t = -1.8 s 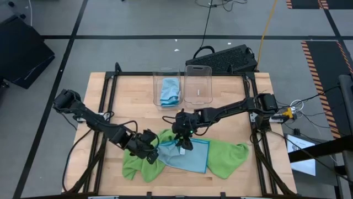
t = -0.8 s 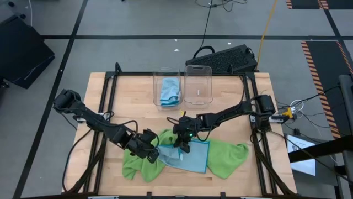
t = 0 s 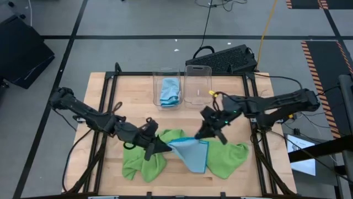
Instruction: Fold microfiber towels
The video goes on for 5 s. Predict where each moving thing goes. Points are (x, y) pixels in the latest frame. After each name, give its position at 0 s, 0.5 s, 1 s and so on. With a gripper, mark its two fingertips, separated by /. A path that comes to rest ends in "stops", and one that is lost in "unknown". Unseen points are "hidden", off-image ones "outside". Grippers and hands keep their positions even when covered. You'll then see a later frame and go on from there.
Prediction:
light blue microfiber towel: (192, 153) (191, 148) (190, 143) (189, 138) (187, 145) (187, 144) (188, 144) (188, 145) (188, 149) stops
robot's left gripper: (172, 150)/(172, 150) (169, 140)/(169, 140) (173, 128)/(173, 128) (180, 109)/(180, 110) (173, 125)/(173, 125) (177, 122)/(177, 123) (181, 105)/(181, 106) (177, 128)/(177, 128) (174, 143)/(174, 143) (171, 152)/(171, 153) (170, 159)/(170, 159)
robot's right gripper: (195, 139)/(195, 139) (207, 147)/(207, 147) (206, 132)/(206, 132) (210, 111)/(210, 111) (202, 130)/(202, 130) (204, 129)/(204, 129) (207, 112)/(207, 112) (205, 127)/(205, 127) (202, 145)/(202, 145) (199, 161)/(199, 161) (200, 163)/(200, 163)

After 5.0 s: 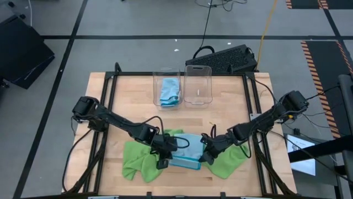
crumpled green towel: (167, 140) (167, 140) (167, 140) (168, 140) (165, 138) (153, 133) (149, 129) stops
robot's left gripper: (170, 159)/(170, 159) (170, 159)/(170, 160) (170, 159)/(170, 160) (168, 154)/(168, 160) (171, 141)/(171, 146) (154, 130)/(154, 132) (154, 131)/(155, 133) (167, 159)/(165, 170) (178, 170)/(174, 176) (179, 173)/(175, 177) (180, 174)/(177, 176)
robot's right gripper: (200, 163)/(200, 163) (200, 167)/(200, 167) (199, 168)/(200, 168) (199, 169)/(201, 167) (198, 169)/(201, 166) (201, 166)/(203, 163) (199, 162)/(202, 160) (210, 174)/(209, 169) (210, 176)/(210, 170) (205, 169)/(205, 164) (204, 167)/(204, 162)

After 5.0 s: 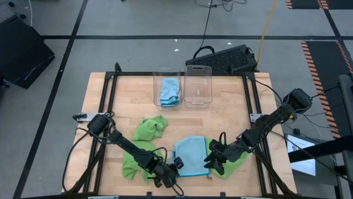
light blue microfiber towel: (190, 156) (190, 155) (190, 154) (190, 153) (189, 153) (189, 153) (189, 153) (188, 152) (188, 149) (188, 141) (188, 138)
robot's left gripper: (180, 174)/(177, 176) (182, 169)/(182, 170) (189, 160)/(189, 160) (192, 149)/(192, 149) (191, 149)/(191, 150) (191, 149)/(191, 149) (191, 149)/(191, 149) (191, 148)/(191, 148) (191, 140)/(191, 140) (191, 112)/(191, 113) (187, 112)/(187, 112)
robot's right gripper: (204, 167)/(204, 162) (207, 170)/(207, 163) (203, 178)/(202, 168) (206, 182)/(206, 175) (210, 177)/(212, 170) (206, 177)/(207, 167) (203, 174)/(204, 167) (204, 168)/(205, 168) (209, 155)/(209, 154) (207, 127)/(207, 127) (207, 123)/(207, 123)

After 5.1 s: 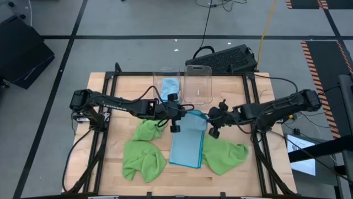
light blue microfiber towel: (188, 138) (187, 142) (187, 146) (187, 148) stops
robot's left gripper: (186, 112)/(186, 112) (179, 118)/(179, 118) (178, 130)/(178, 130) (175, 137)/(175, 138) (172, 144)/(172, 144) (172, 143)/(172, 144) (171, 145)/(171, 146) (171, 148)/(171, 151) (173, 157)/(173, 159) (181, 146)/(181, 147) (177, 125)/(178, 132)
robot's right gripper: (207, 120)/(207, 120) (207, 130)/(207, 129) (207, 141)/(207, 141) (204, 150)/(204, 150) (202, 156)/(202, 156) (200, 162)/(200, 162) (200, 163)/(201, 162) (200, 164)/(200, 161) (199, 165)/(201, 160) (206, 148)/(210, 145) (205, 136)/(210, 132)

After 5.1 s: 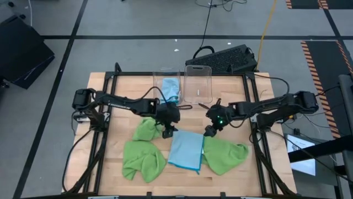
light blue microfiber towel: (186, 150) (186, 150) (186, 150) (186, 150) (186, 150) (185, 149) (183, 147) (183, 146) (183, 145) (182, 143) (182, 140)
robot's left gripper: (177, 123)/(177, 131) (178, 128)/(177, 134) (176, 130)/(176, 134) (176, 126)/(175, 133) (174, 130)/(173, 134) (173, 131)/(173, 132) (172, 129)/(172, 129) (172, 128)/(172, 128) (172, 128)/(172, 128) (172, 120)/(172, 121) (170, 120)/(170, 120)
robot's right gripper: (204, 135)/(208, 131) (204, 137)/(208, 132) (200, 132)/(205, 129) (198, 133)/(204, 130) (198, 134)/(203, 130) (200, 134)/(205, 132) (197, 136)/(203, 133) (194, 134)/(198, 132) (195, 133)/(196, 133) (196, 127)/(196, 127) (195, 128)/(195, 128)

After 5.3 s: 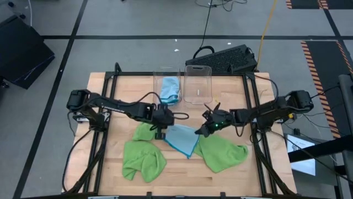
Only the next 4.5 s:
light blue microfiber towel: (182, 139) (182, 141) (181, 143) (181, 144) (180, 144) (181, 144) (183, 146) stops
robot's left gripper: (169, 124)/(169, 124) (169, 128)/(169, 129) (167, 130)/(167, 130) (166, 132)/(166, 133) (166, 133)/(166, 136) (169, 135)/(170, 139) (180, 141)/(180, 142) (184, 143)/(184, 143) (187, 148)/(187, 148) (182, 146)/(182, 147)
robot's right gripper: (195, 133)/(195, 133) (191, 142)/(191, 142) (191, 144)/(191, 144) (189, 150)/(189, 150) (189, 152)/(190, 151) (189, 152)/(191, 150) (197, 144)/(200, 143) (198, 145)/(201, 145) stops

